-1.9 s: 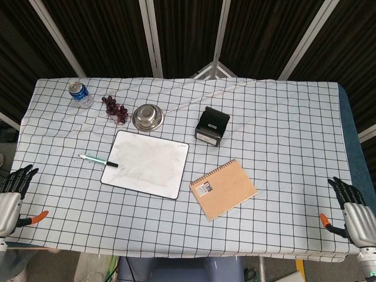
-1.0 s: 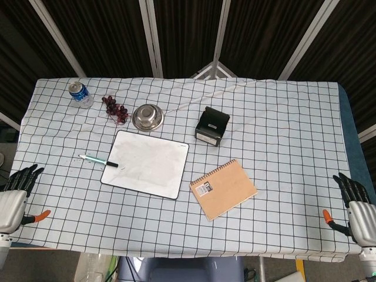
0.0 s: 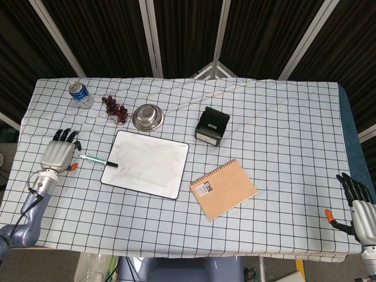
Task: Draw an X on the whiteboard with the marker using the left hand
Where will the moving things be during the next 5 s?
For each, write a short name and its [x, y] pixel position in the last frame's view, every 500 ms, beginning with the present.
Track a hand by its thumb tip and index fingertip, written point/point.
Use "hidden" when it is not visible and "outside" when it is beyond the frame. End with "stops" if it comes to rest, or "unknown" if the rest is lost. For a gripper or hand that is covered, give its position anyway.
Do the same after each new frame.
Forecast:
green marker with black cap: [98, 160] [98, 160] [99, 160] [104, 150] [126, 147] [160, 156] [166, 157] [164, 157] [151, 148] [144, 137] [158, 145]
left robot hand: [77, 164]/[80, 150] [93, 162]/[95, 152] [98, 163]/[100, 157] [105, 153]/[105, 148] [130, 149]/[128, 143] [163, 159]/[160, 152] [168, 161]/[166, 154] [166, 160]/[164, 154] [153, 152]/[150, 145] [147, 141]/[144, 134] [161, 148]/[158, 142]

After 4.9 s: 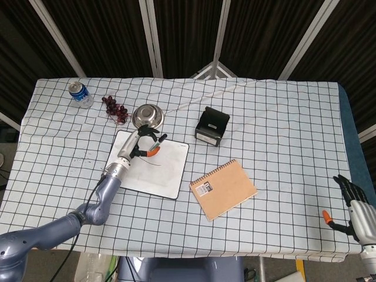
green marker with black cap: [156, 144] [164, 147] [160, 150] [149, 153] [144, 147] [153, 145] [164, 150] [167, 151] [167, 152] [166, 152] [157, 150]
left robot hand: [159, 147]/[156, 141] [167, 151]/[164, 145] [161, 154]/[159, 148] [150, 157]/[148, 151] [147, 151]/[143, 144] [155, 149]/[152, 143] [165, 154]/[163, 147] [169, 155]/[166, 149] [169, 156]/[166, 149] [168, 156]/[165, 149] [160, 153]/[157, 147]

